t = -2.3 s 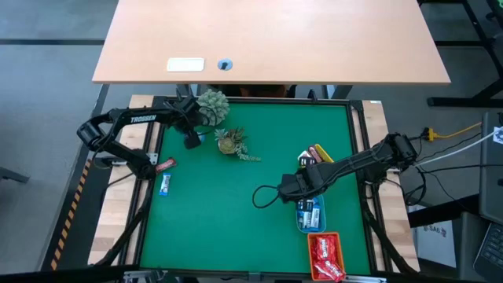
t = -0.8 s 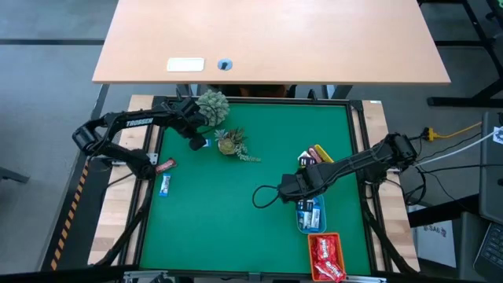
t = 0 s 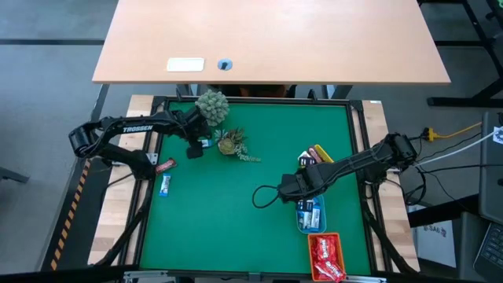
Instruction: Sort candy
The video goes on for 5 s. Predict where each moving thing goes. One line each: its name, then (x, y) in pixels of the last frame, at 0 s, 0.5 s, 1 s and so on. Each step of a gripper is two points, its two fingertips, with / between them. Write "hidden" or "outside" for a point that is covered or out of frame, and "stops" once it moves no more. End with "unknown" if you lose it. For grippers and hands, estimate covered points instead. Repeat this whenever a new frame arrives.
blue and white candy bar: (203, 143) (201, 144) (201, 143) (203, 145) (205, 163) (211, 182) (222, 197) (230, 201) (230, 202) (230, 202) (239, 207)
robot's left gripper: (202, 135)/(203, 145) (200, 140)/(201, 149) (200, 142)/(201, 149) (202, 145)/(203, 150) (205, 159)/(206, 162) (207, 182)/(207, 185) (226, 199)/(225, 202) (231, 202)/(229, 206) (231, 205)/(228, 209) (232, 202)/(230, 206) (233, 198)/(232, 202)
robot's right gripper: (300, 189)/(301, 180) (300, 189)/(301, 180) (300, 189)/(301, 180) (301, 192)/(302, 182) (285, 198)/(286, 188) (253, 204)/(252, 193) (240, 207)/(238, 197) (235, 208)/(233, 198) (235, 205)/(234, 201) (235, 205)/(234, 201) (239, 206)/(239, 204)

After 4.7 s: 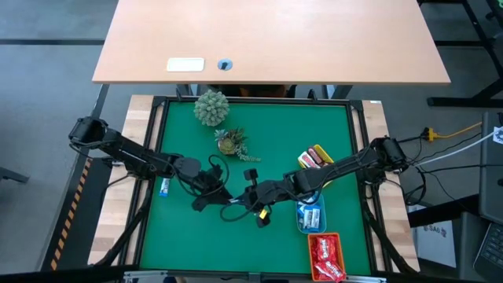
blue and white candy bar: (231, 202) (244, 210) (292, 209) (305, 209) (310, 209) (309, 209) (308, 209) hidden hidden hidden hidden
robot's left gripper: (233, 199)/(231, 204) (233, 197)/(232, 202) (234, 195)/(233, 200) (235, 192)/(234, 197) (232, 189)/(231, 199) (204, 182)/(204, 194) (172, 191)/(182, 196) (160, 190)/(172, 193) (164, 187)/(175, 189) (162, 190)/(171, 193) (153, 198)/(163, 201)
robot's right gripper: (236, 204)/(236, 202) (244, 210)/(243, 208) (296, 213)/(295, 211) (314, 217)/(313, 213) (314, 221)/(313, 208) (312, 223)/(312, 208) (307, 226)/(307, 211) stops

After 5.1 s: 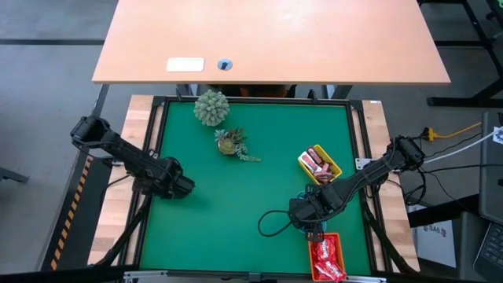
blue and white candy bar: hidden hidden (165, 185) (166, 185) (171, 186) (177, 188) (178, 188) (178, 189) (179, 190) (190, 196) (226, 204)
robot's left gripper: (149, 196)/(159, 198) (153, 194)/(163, 195) (162, 189)/(172, 190) (163, 189)/(173, 188) (168, 190)/(178, 191) (176, 189)/(185, 192) (175, 191)/(184, 194) (173, 188)/(182, 192) (176, 187)/(184, 190) (189, 193)/(193, 194) (227, 203)/(229, 204)
robot's right gripper: (307, 226)/(308, 211) (307, 224)/(306, 209) (307, 224)/(306, 209) (307, 224)/(306, 209) (307, 224)/(306, 209) (307, 224)/(306, 209) (307, 224)/(306, 209) (307, 224)/(306, 209) (307, 224)/(306, 209) (303, 227)/(301, 211) (270, 222)/(265, 206)

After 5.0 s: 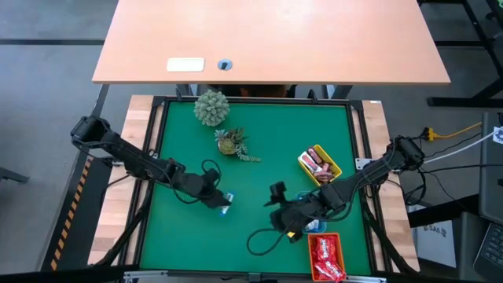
blue and white candy bar: (226, 204) (233, 202) (233, 202) (233, 202) (233, 202) (233, 202) (269, 216) (302, 220) hidden hidden hidden
robot's left gripper: (227, 203)/(229, 204) (235, 201)/(236, 203) (235, 201)/(236, 203) (235, 201)/(236, 203) (235, 201)/(235, 203) (232, 199)/(234, 204) (234, 192)/(235, 200) (236, 184)/(237, 193) (225, 173)/(225, 183) (183, 153)/(187, 162) (172, 156)/(177, 164)
robot's right gripper: (270, 222)/(265, 206) (247, 210)/(241, 194) (241, 204)/(234, 189) (238, 200)/(235, 194) (237, 197)/(237, 197) (240, 200)/(239, 199) (274, 212)/(274, 211) (315, 216)/(315, 215) (316, 216)/(316, 214) (317, 221)/(315, 209) (316, 222)/(314, 209)

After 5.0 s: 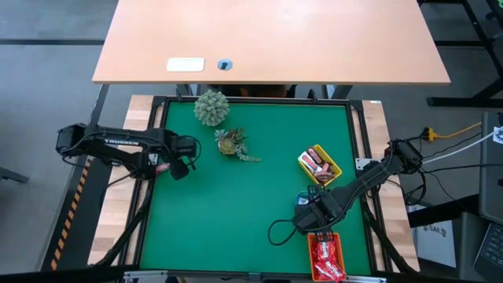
pink and brown candy bar: (165, 165) (165, 165) (165, 165) (169, 165) (173, 164) (191, 174) hidden (248, 211) stops
robot's left gripper: (172, 156)/(177, 164) (168, 156)/(171, 165) (166, 159)/(169, 168) (163, 162)/(165, 170) (168, 164)/(169, 167) (189, 172)/(190, 175) (225, 193)/(225, 196) (248, 209)/(247, 212) (252, 216)/(251, 220) stops
robot's right gripper: (316, 222)/(314, 209) (314, 224)/(312, 211) (314, 224)/(312, 211) (314, 224)/(312, 211) (314, 224)/(312, 211) (317, 222)/(315, 208) (289, 224)/(285, 210) (265, 226)/(258, 213) (258, 217)/(250, 206) (256, 215)/(248, 204) (256, 214)/(250, 208)

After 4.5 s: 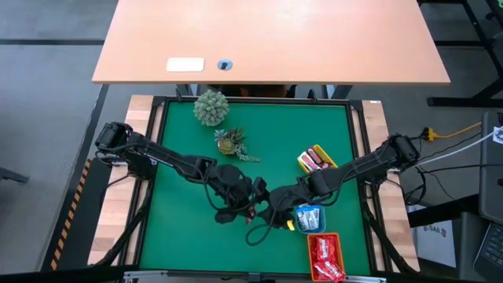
robot's left gripper: (254, 214)/(252, 218) (253, 215)/(252, 218) (255, 212)/(253, 216) (258, 205)/(255, 217) (258, 203)/(255, 215) (257, 203)/(255, 215) (258, 202)/(256, 214) (258, 202)/(256, 214) (257, 200)/(255, 211) (235, 175)/(234, 187) (195, 145)/(191, 158)
robot's right gripper: (256, 215)/(248, 204) (256, 214)/(250, 208) (255, 211)/(252, 209) (261, 210)/(259, 207) (291, 187)/(289, 184) (321, 162)/(320, 159) (329, 164)/(328, 160) (329, 167)/(327, 160) (330, 168)/(328, 158) (318, 169)/(318, 158) (340, 158)/(340, 147)

